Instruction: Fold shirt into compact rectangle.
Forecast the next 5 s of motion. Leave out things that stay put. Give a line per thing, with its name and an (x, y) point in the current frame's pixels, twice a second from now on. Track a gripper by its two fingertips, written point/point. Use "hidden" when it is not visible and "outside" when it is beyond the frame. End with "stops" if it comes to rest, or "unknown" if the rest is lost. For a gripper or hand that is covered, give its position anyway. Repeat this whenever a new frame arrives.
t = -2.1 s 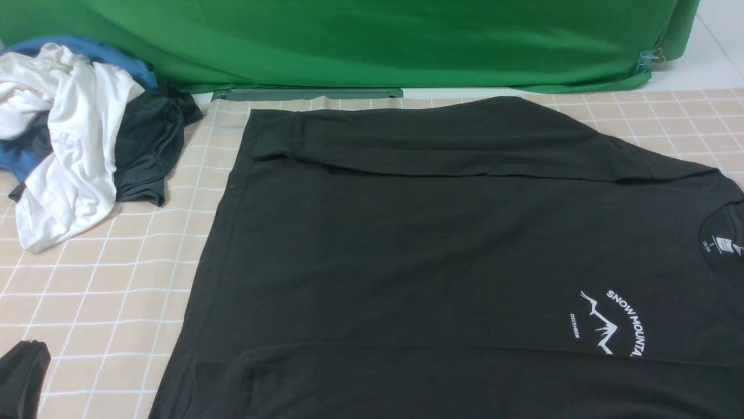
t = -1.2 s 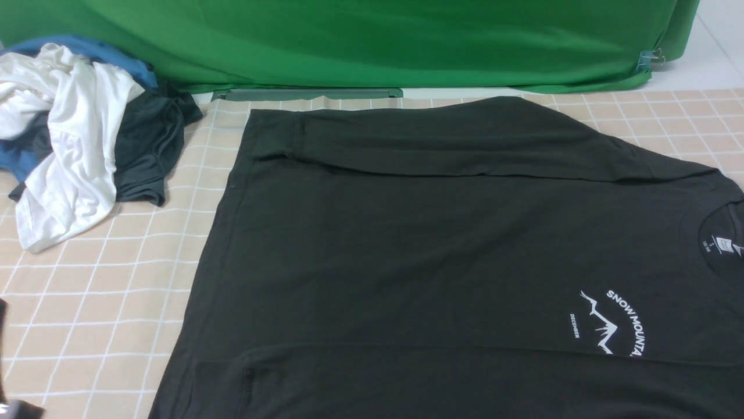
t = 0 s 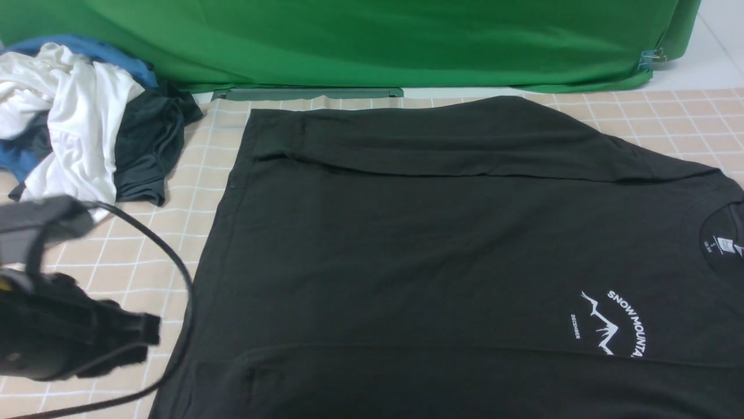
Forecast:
dark long-sleeve shirt: (456, 277) (456, 277) (456, 277) (453, 275) (448, 269) (442, 263) stops
robot's left gripper: (139, 346)/(141, 346) (181, 362)/(186, 363) (196, 368)/(235, 375) (217, 368)/(220, 368) (214, 214)/(217, 214) (223, 168)/(226, 168) (216, 172)/(231, 176) (249, 202)/(252, 203) (267, 252)/(268, 252) stops
robot's right gripper: outside (740, 274)/(743, 273) (689, 263)/(692, 262) (688, 261)/(692, 260) (687, 250)/(692, 249) (687, 248)/(692, 247) (683, 272)/(688, 271) (585, 391)/(594, 386) (513, 383)/(534, 371) (518, 360)/(539, 348) (507, 346)/(535, 331)

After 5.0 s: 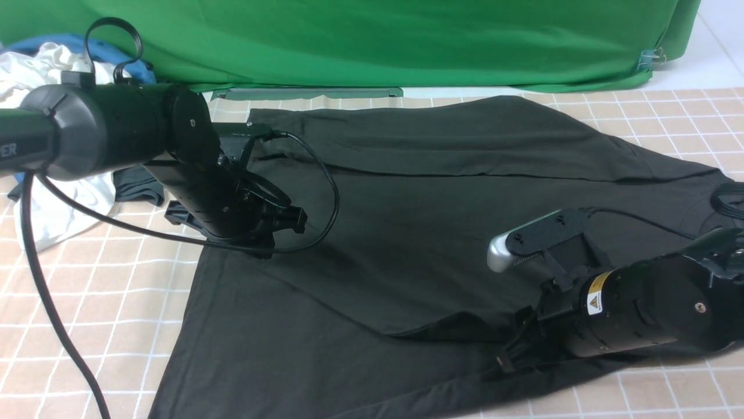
dark long-sleeve shirt: (439, 261) (439, 263) (444, 269) (444, 271) (444, 271) (444, 271) (444, 271) (444, 273) (443, 277) stops
robot's left gripper: (267, 250)/(269, 251) (266, 255)/(267, 255) (266, 255)/(267, 255) (240, 157)/(241, 157) (259, 131)/(263, 131) (245, 154)/(282, 152) (278, 152)/(282, 152) (256, 122)/(258, 122) (217, 204)/(220, 204) (207, 288)/(223, 287) (175, 412)/(212, 415)
robot's right gripper: (507, 346)/(535, 331) (533, 374)/(539, 372) outside outside (594, 385)/(597, 384) (589, 378)/(593, 376) (588, 376)/(591, 375) (585, 370)/(589, 369) (596, 357)/(600, 354) (591, 349)/(597, 346) (666, 313)/(673, 309)

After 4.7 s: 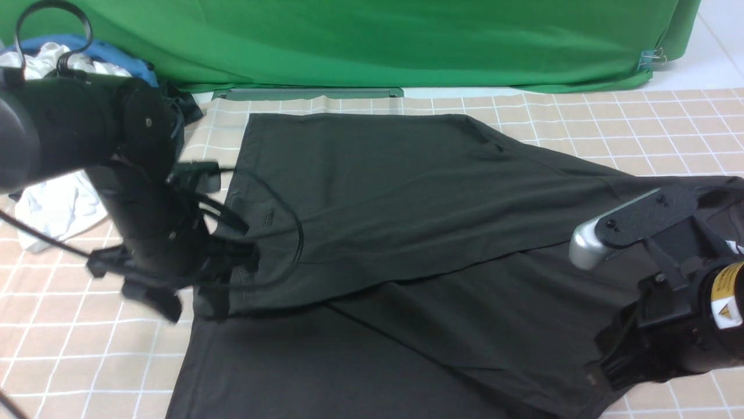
dark long-sleeve shirt: (442, 279) (442, 279) (442, 279) (435, 282) (430, 284) (430, 276) (428, 227) (430, 201) stops
robot's left gripper: (187, 310)/(224, 309) outside outside outside outside (160, 380)/(163, 380) (138, 213)/(141, 212) (163, 124)/(166, 123) (183, 120)/(185, 120) (196, 170)/(201, 170) (185, 189)/(227, 188)
robot's right gripper: (601, 347)/(608, 343) (669, 316)/(676, 313) (662, 318)/(669, 315) outside (634, 395)/(680, 366) (633, 368)/(640, 363) (628, 245)/(633, 241) (605, 158)/(609, 156) (586, 148)/(608, 137) (601, 130)/(621, 123) (590, 137)/(609, 131)

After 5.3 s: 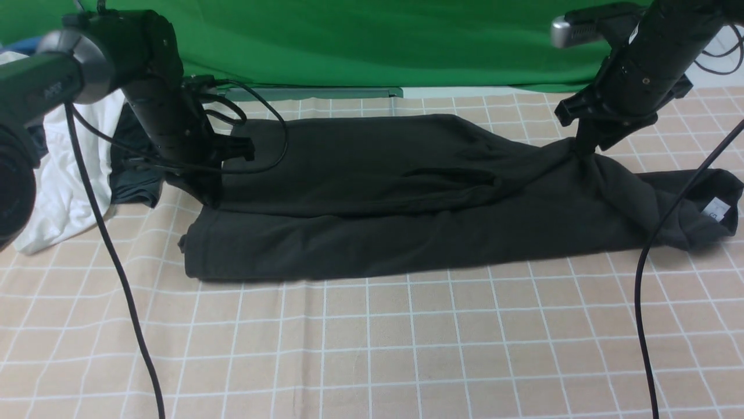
dark long-sleeve shirt: (430, 201) (430, 200) (430, 200) (430, 193) (430, 179) (435, 172) (437, 173) stops
robot's left gripper: (212, 198)/(219, 197) (206, 149)/(209, 149) (206, 152)/(208, 151) (199, 130)/(202, 129) (201, 99)/(203, 98) (185, 91)/(206, 87) (227, 141)/(228, 141) (207, 179)/(214, 179) (197, 197)/(250, 193) (232, 204)/(239, 204) (223, 191)/(230, 192)
robot's right gripper: (579, 149)/(598, 145) (508, 165)/(546, 163) (480, 181)/(499, 180) (501, 124)/(506, 124) (494, 97)/(499, 97) (492, 90)/(496, 90) (485, 74)/(513, 73) (570, 83)/(584, 81) (569, 110)/(585, 108) (631, 163)/(652, 159) (646, 235)/(696, 227)

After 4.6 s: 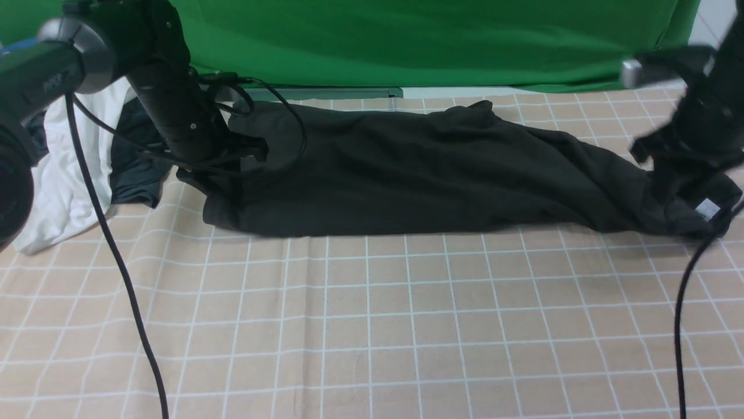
dark long-sleeve shirt: (439, 176) (439, 176) (440, 176) (441, 176) (432, 209) (415, 264) (398, 319) (390, 346) stops
robot's left gripper: (228, 199)/(235, 199) (223, 191)/(230, 192) (223, 191)/(230, 192) (223, 191)/(230, 192) (222, 192)/(230, 192) (207, 166)/(214, 166) (131, 312)/(141, 312) (78, 388)/(92, 389) (93, 308)/(129, 307) (190, 362)/(191, 362) (167, 412)/(169, 412)
robot's right gripper: (654, 197)/(682, 192) (637, 226)/(685, 217) (671, 166)/(675, 165) (703, 129)/outside (689, 219)/outside (742, 202)/outside outside outside outside (501, 316)/(504, 315) (425, 277)/(428, 276)

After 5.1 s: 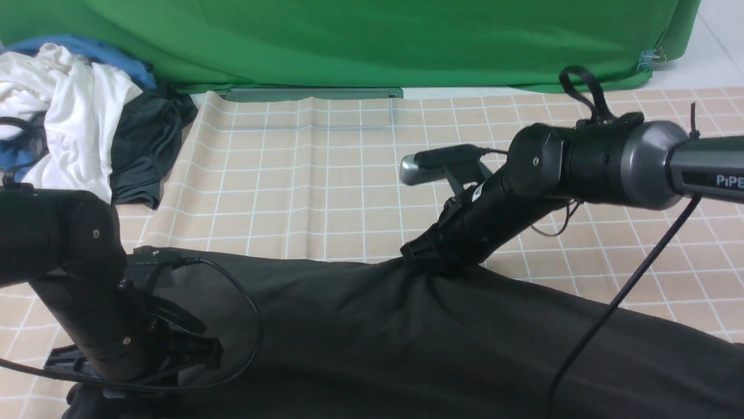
dark long-sleeve shirt: (389, 349) (389, 349) (389, 349) (389, 349) (445, 342) (456, 325) (395, 329) (346, 336) stops
robot's left gripper: (168, 411)/(169, 411) (126, 371)/(128, 371) (105, 348)/(107, 348) (103, 357)/(105, 357) (102, 358)/(105, 358) (103, 356)/(105, 356) (56, 298)/(59, 298) (53, 306)/(56, 306) (57, 306)/(59, 306) (192, 318)/(194, 318) outside
robot's right gripper: (428, 269)/(431, 268) (601, 206)/(604, 205) outside (731, 398)/outside outside (721, 210)/(731, 212) (408, 234)/(418, 233) (213, 323)/(227, 320) (221, 286)/(263, 262) (393, 225)/(396, 223) (356, 261)/(360, 257)

